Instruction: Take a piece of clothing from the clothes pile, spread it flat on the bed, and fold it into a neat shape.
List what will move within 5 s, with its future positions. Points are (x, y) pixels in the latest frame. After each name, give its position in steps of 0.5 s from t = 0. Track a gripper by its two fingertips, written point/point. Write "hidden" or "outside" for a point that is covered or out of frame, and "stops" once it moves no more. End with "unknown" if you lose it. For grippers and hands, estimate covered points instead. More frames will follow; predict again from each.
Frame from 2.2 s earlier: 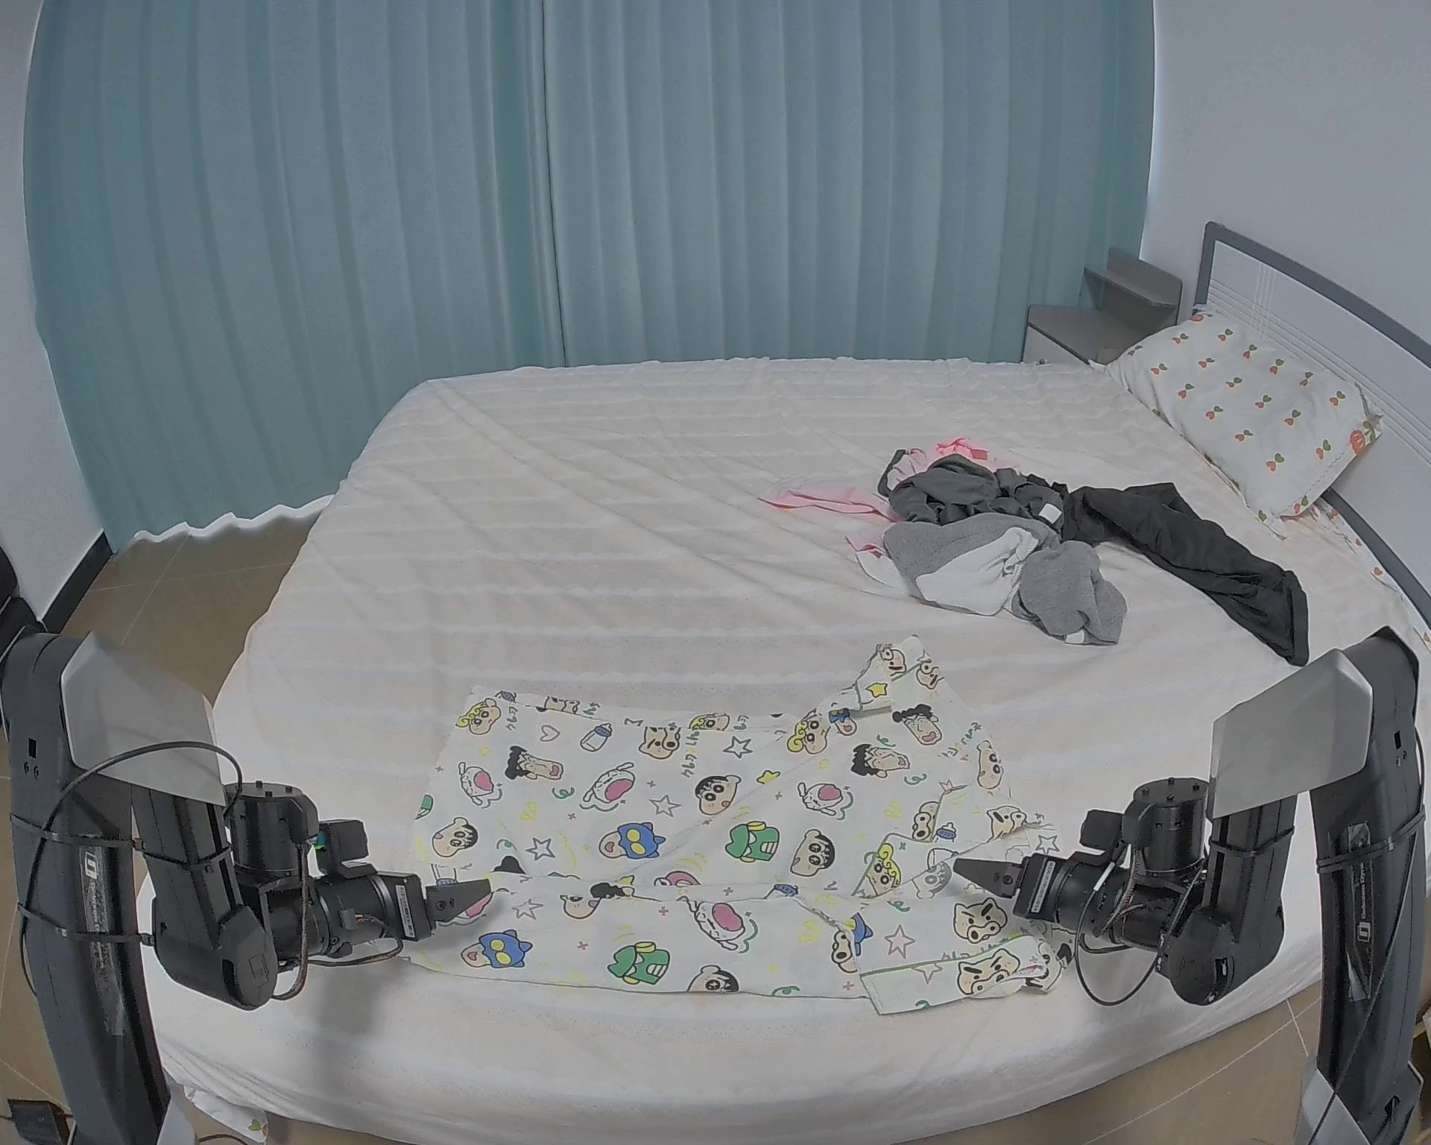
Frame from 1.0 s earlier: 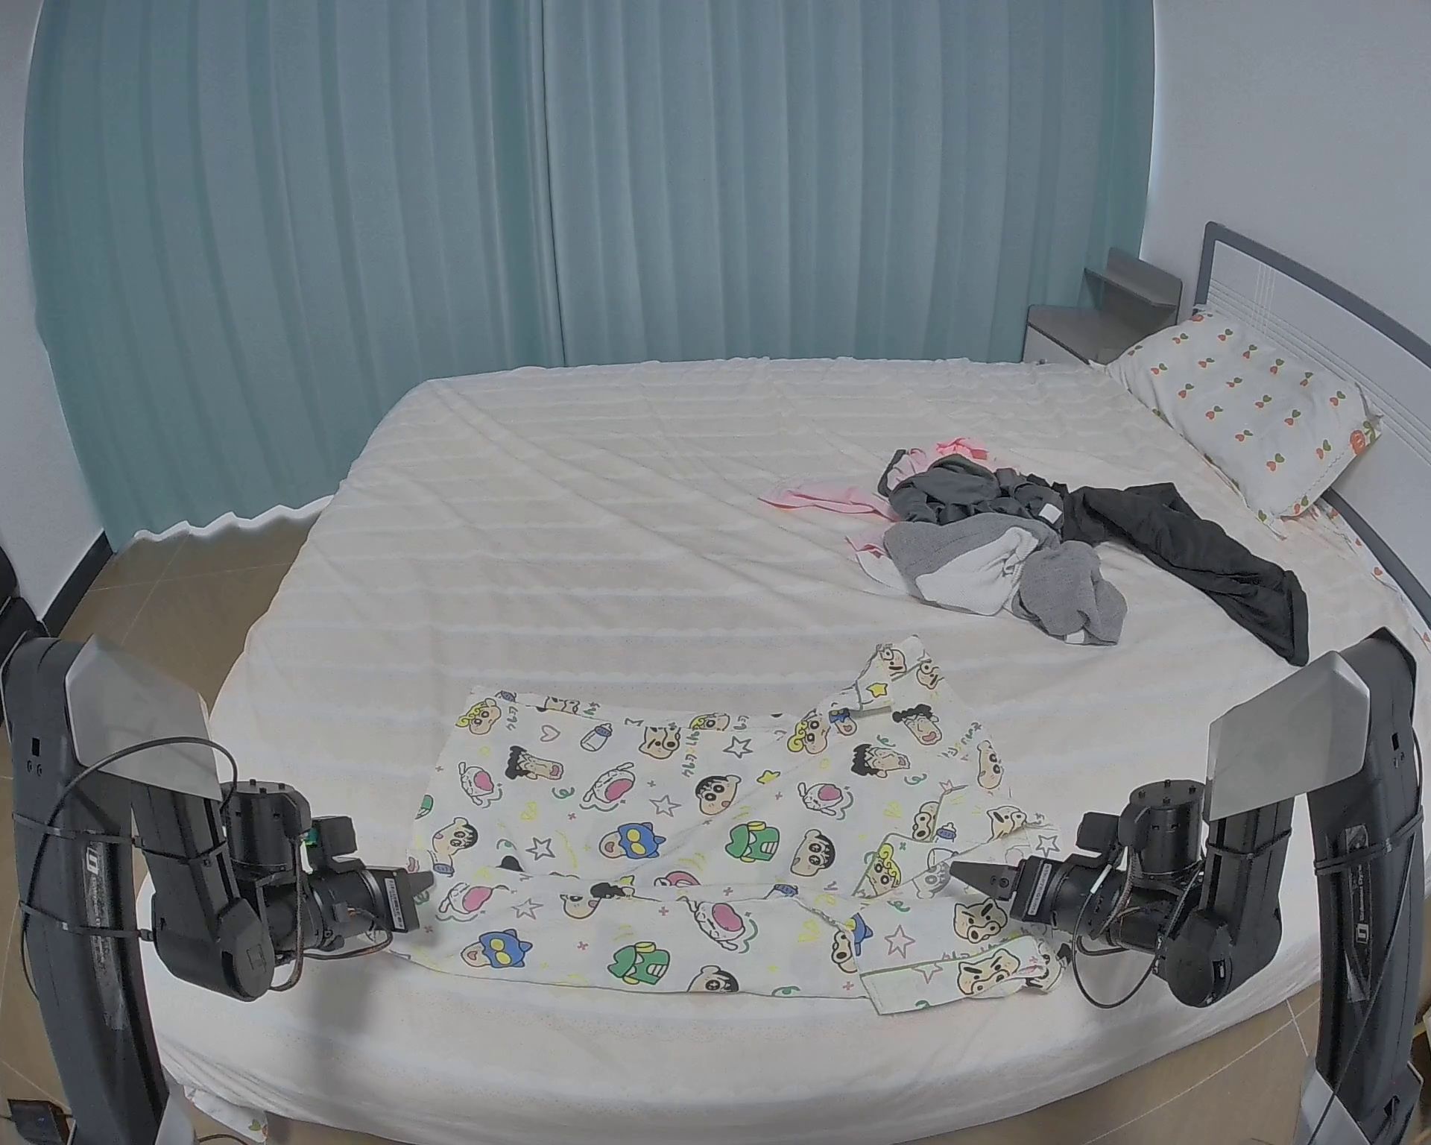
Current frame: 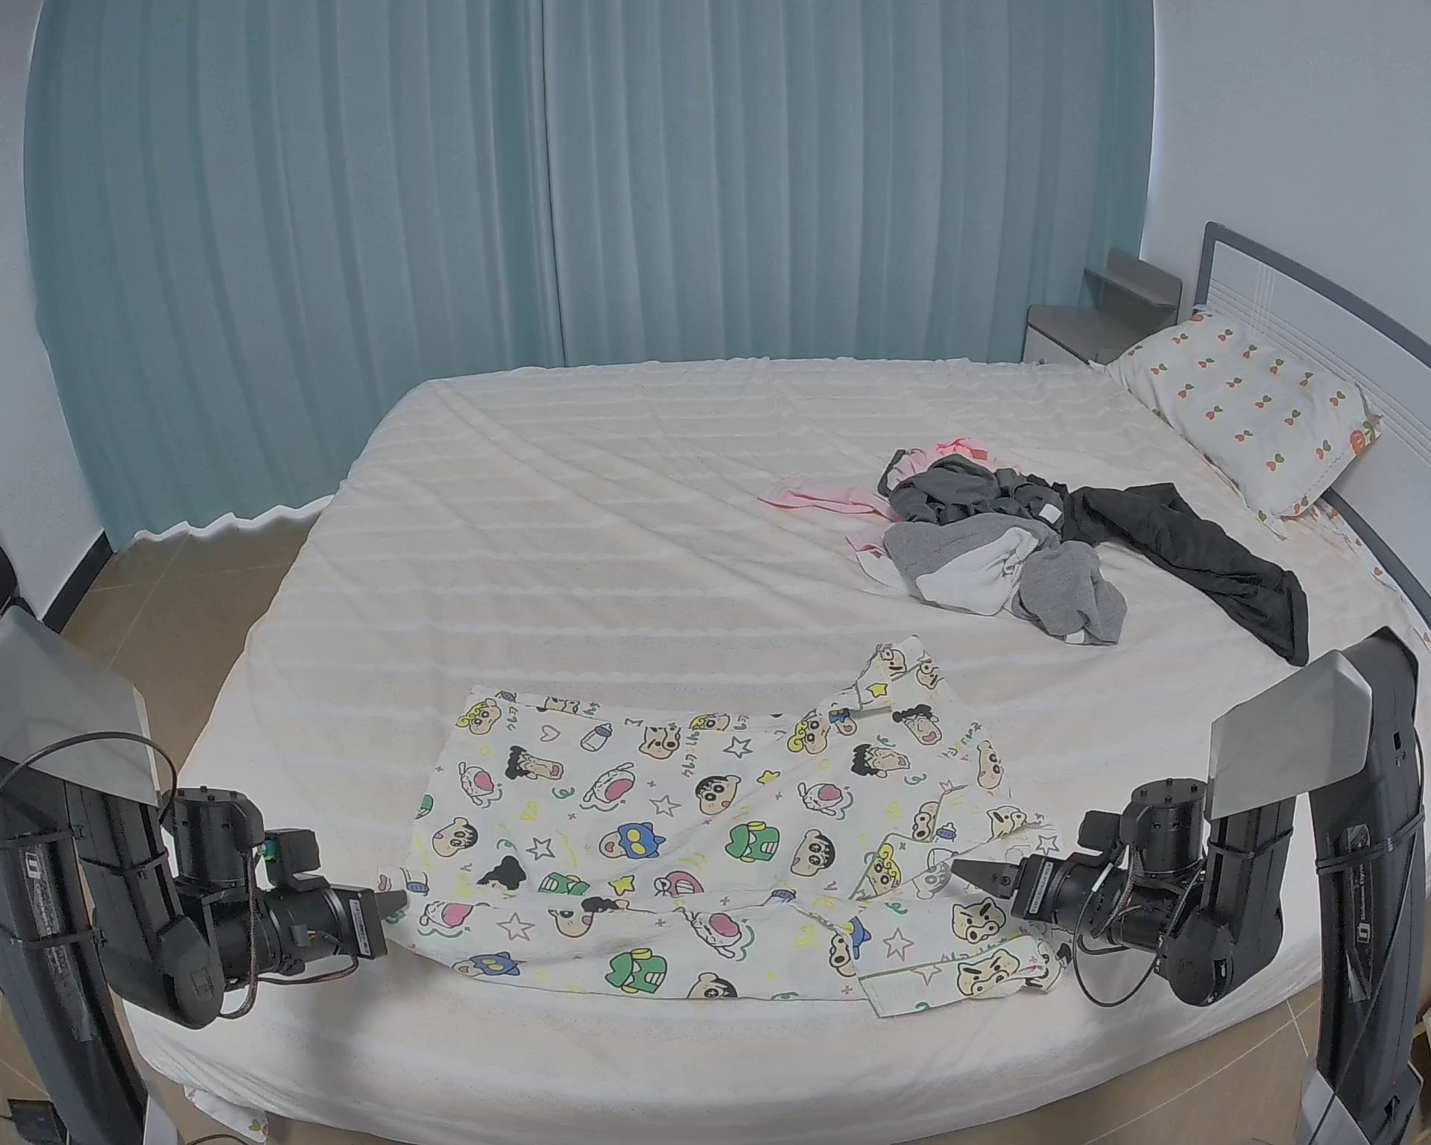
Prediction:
white cartoon-print shirt: (729, 845) (730, 849) (731, 850) (731, 850) (731, 850) (733, 844) (734, 842) (736, 843) (736, 852) (737, 889) (743, 925)
robot's left gripper: (399, 890)/(402, 890) (410, 856)/(413, 856) (398, 870)/(463, 867) (369, 915)/(437, 901) (359, 913)/(421, 889) (360, 918)/(423, 895) (359, 918)/(422, 895) (366, 930)/(428, 903) (372, 929)/(434, 900) (371, 932)/(436, 909) (372, 946)/(438, 927)
robot's right gripper: (957, 863)/(1022, 876) (959, 861)/(1024, 874) (965, 867)/(1028, 881) (952, 889)/(1015, 897) (972, 903)/(975, 903) (990, 854)/(992, 854) (967, 850)/(1016, 859) (1008, 798)/(1070, 816) (1008, 803)/(1070, 821) stops

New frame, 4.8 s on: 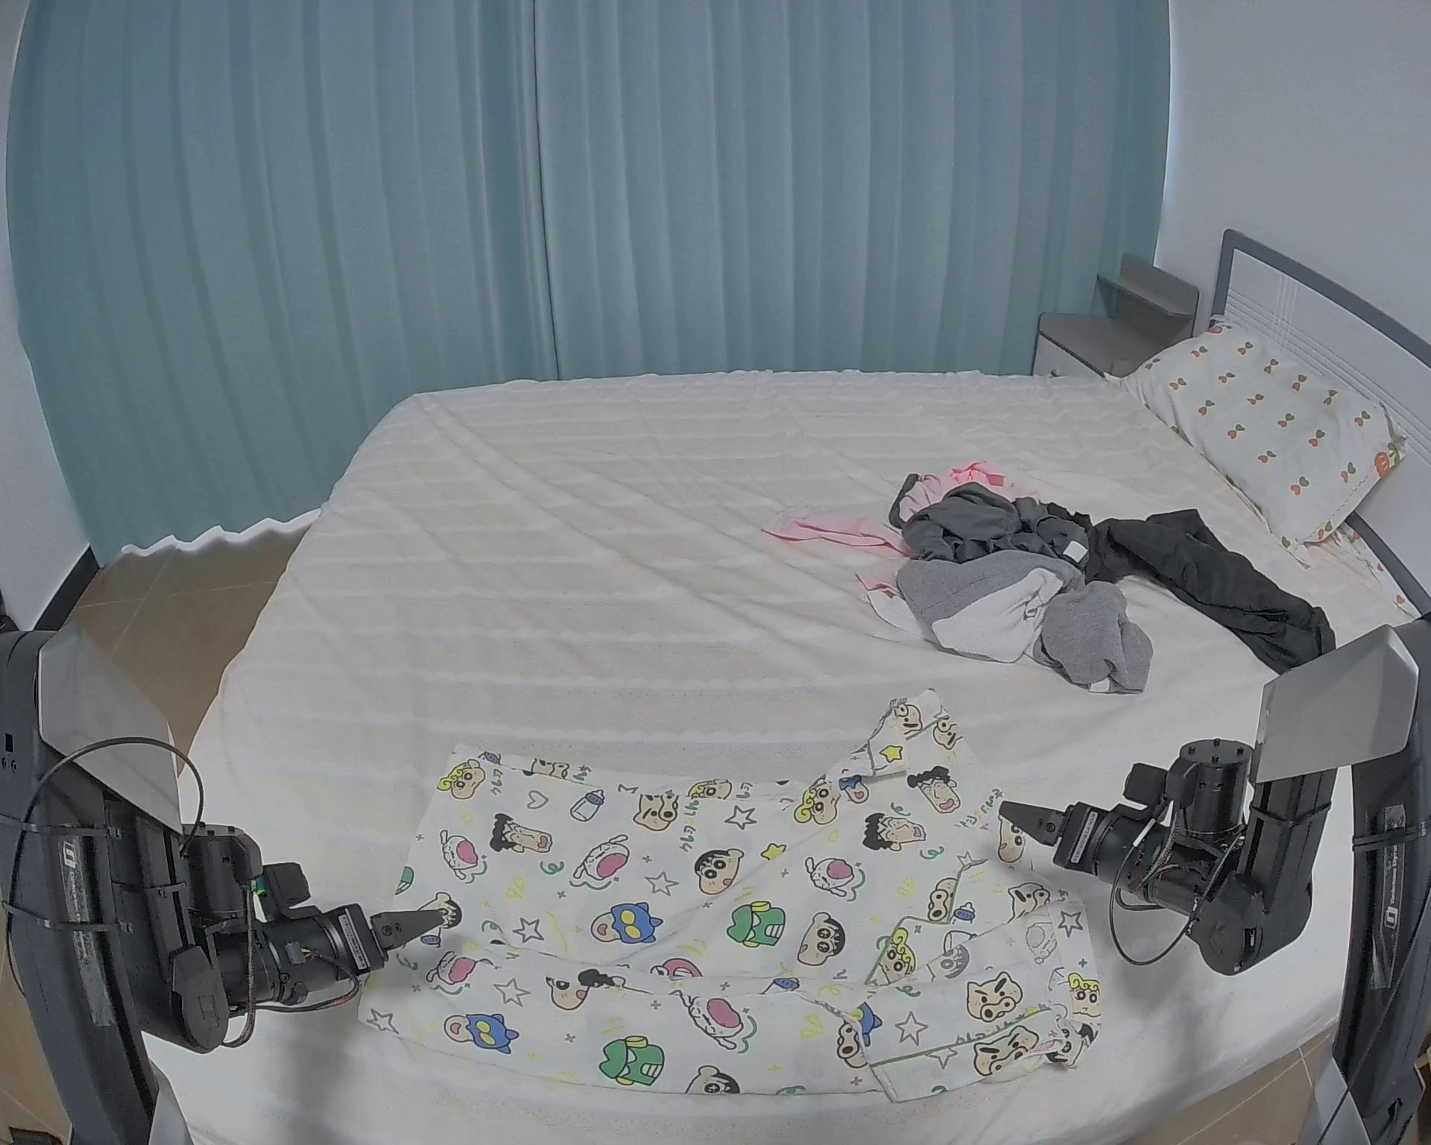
white cartoon-print shirt: (740, 924) (749, 928) (762, 933) (783, 940) stops
robot's left gripper: (372, 944)/(437, 921) (371, 949)/(439, 931) (370, 949)/(438, 931) (371, 821)/(442, 805) (460, 767)/(536, 761) (476, 792)/(553, 787) (505, 808)/(557, 806) (520, 798)/(524, 798) (500, 784)/(504, 784) stops
robot's right gripper: (1004, 807)/(1066, 825) (1001, 809)/(1064, 826) (1002, 808)/(1064, 826) (1004, 807)/(1066, 824) (996, 820)/(1059, 836) (996, 826)/(1059, 841) (996, 824)/(1060, 839) (1000, 809)/(1064, 826) (1008, 766)/(1070, 791) (959, 783)/(1024, 805) (989, 783)/(993, 784)

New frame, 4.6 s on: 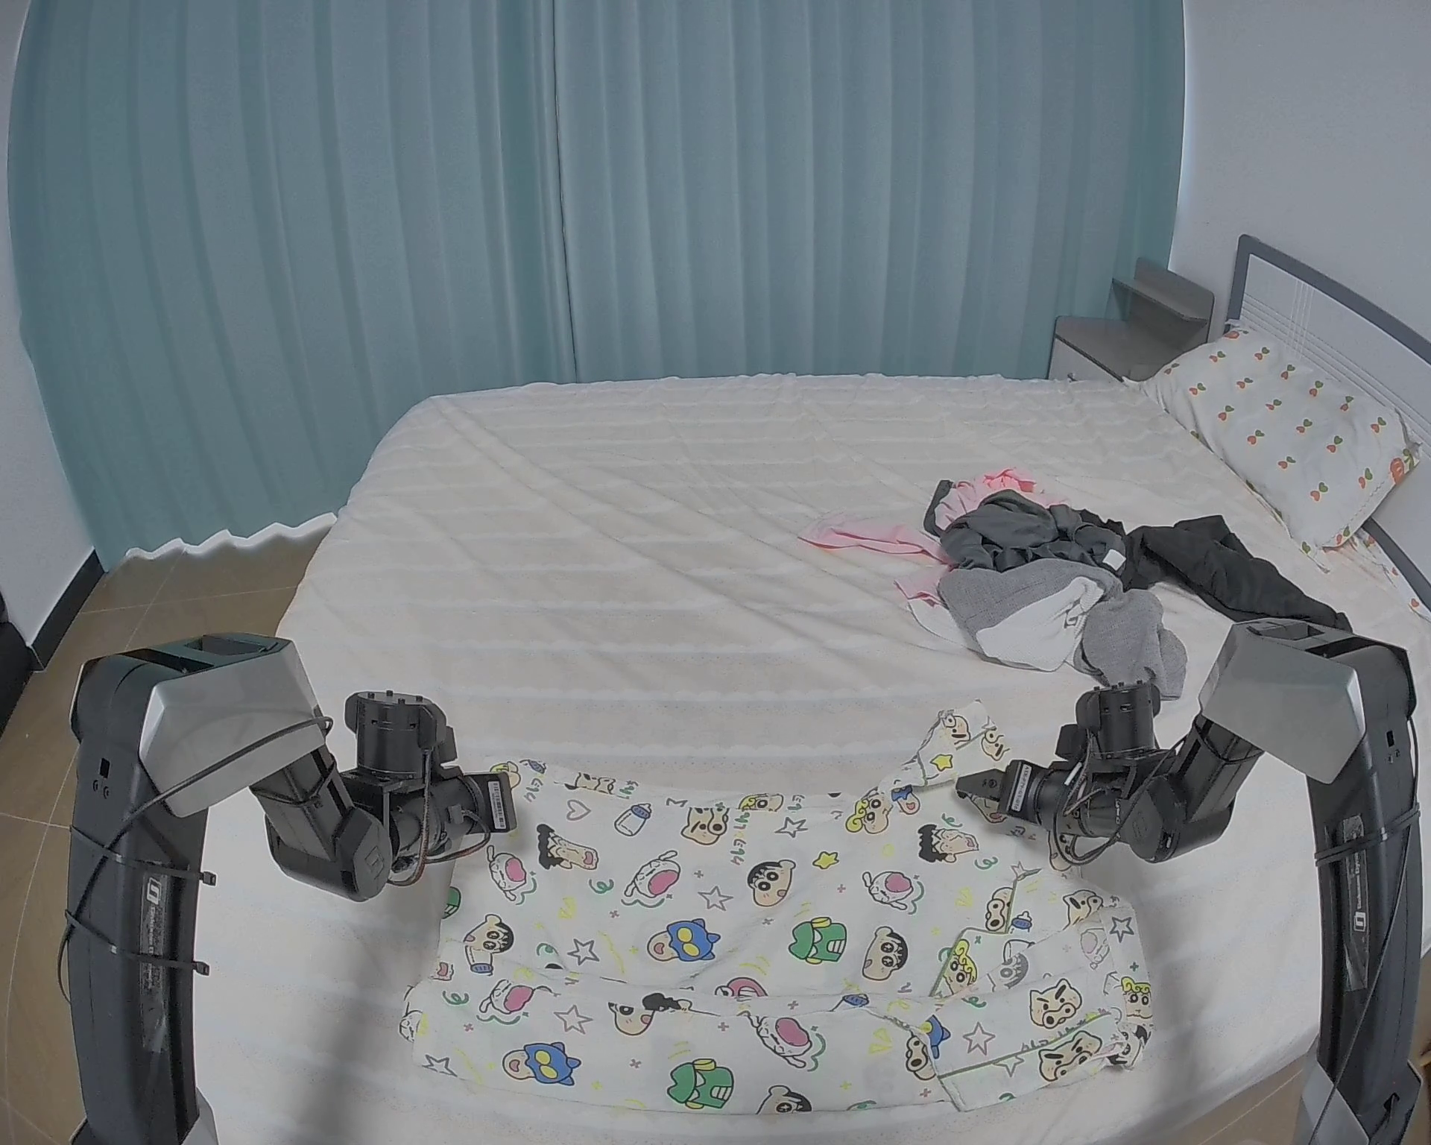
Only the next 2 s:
robot's left gripper: (496, 789)/(500, 788) (494, 790)/(498, 790) (479, 781)/(482, 781) (467, 764)/(471, 764) (459, 771)/(463, 771)
robot's right gripper: (963, 788)/(1019, 807) (992, 783)/(995, 784) (1001, 758)/(1004, 759) (1016, 752)/(1019, 753) (1024, 763)/(1027, 763)

